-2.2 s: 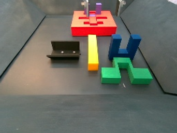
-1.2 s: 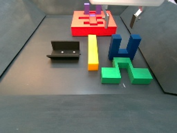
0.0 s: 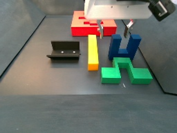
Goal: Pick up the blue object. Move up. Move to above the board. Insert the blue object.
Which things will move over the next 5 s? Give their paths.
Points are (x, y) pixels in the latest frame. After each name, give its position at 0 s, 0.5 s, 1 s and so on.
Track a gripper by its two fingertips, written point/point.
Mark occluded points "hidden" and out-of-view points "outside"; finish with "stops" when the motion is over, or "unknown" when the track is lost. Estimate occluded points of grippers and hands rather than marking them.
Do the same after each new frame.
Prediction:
blue U-shaped block: (124, 47) (124, 47) (124, 47) (124, 47) (125, 47) (126, 47) (131, 31) (138, 8) hidden hidden hidden
gripper: (101, 37)/(124, 37) (102, 43)/(124, 43) (103, 46)/(124, 45) (108, 46)/(118, 45) (109, 46)/(119, 46) (111, 47)/(120, 46) (113, 37)/(123, 36) (119, 3)/(132, 3) outside outside outside

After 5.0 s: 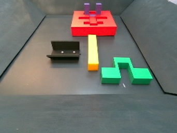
blue U-shaped block: hidden hidden (93, 0) (90, 5) (88, 9) (92, 10) (94, 11) (92, 11) (93, 11) (94, 12) (94, 15)
gripper: outside outside outside (76, 2)/(84, 2) (76, 7)/(84, 7) (79, 10)/(87, 9) (85, 9)/(92, 9) (81, 9)/(88, 9) (81, 9)/(89, 9) (82, 10)/(89, 10) (82, 11)/(90, 11)

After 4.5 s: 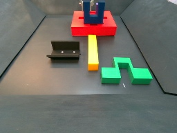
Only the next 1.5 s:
blue U-shaped block: (94, 12) (94, 15) (94, 18) (94, 19)
gripper: (82, 10)/(89, 10) (82, 11)/(90, 11) (83, 13)/(90, 13) (82, 20)/(89, 20)

